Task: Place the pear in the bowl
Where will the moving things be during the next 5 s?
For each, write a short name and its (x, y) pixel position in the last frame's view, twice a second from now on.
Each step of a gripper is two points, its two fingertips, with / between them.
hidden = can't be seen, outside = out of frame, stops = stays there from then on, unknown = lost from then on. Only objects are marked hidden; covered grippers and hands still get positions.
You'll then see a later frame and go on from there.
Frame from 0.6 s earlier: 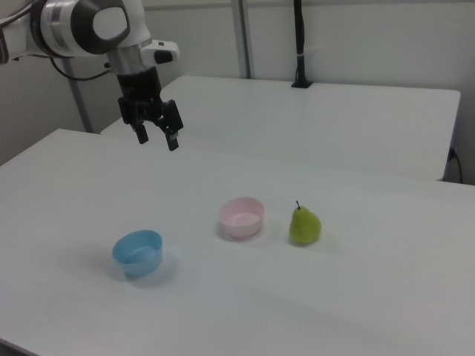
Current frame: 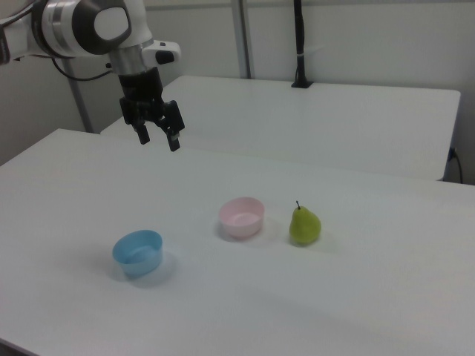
green pear: (305, 225) (305, 225) (305, 225) (305, 225) (305, 225) (307, 222) (310, 219) (302, 209) (272, 186) (255, 194) (240, 204)
gripper: (175, 149)/(148, 143) (187, 148)/(157, 143) (243, 162)/(213, 157) (282, 187)/(252, 180) (308, 210)/(278, 202) (321, 227)/(291, 218) (321, 228)/(299, 221) (324, 210)/(302, 205) (289, 188)/(269, 181) (247, 197)/(230, 190) (249, 209)/(232, 201)

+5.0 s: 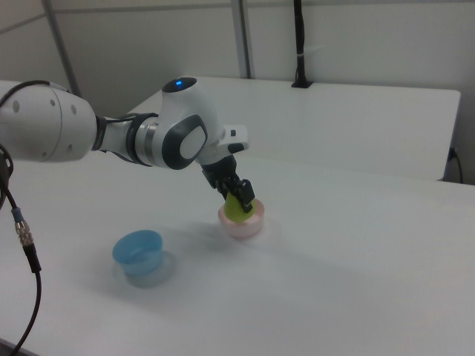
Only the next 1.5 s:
gripper: (249, 210)/(232, 202) (252, 213)/(236, 205) (256, 213)/(235, 203) (244, 189)/(220, 180)

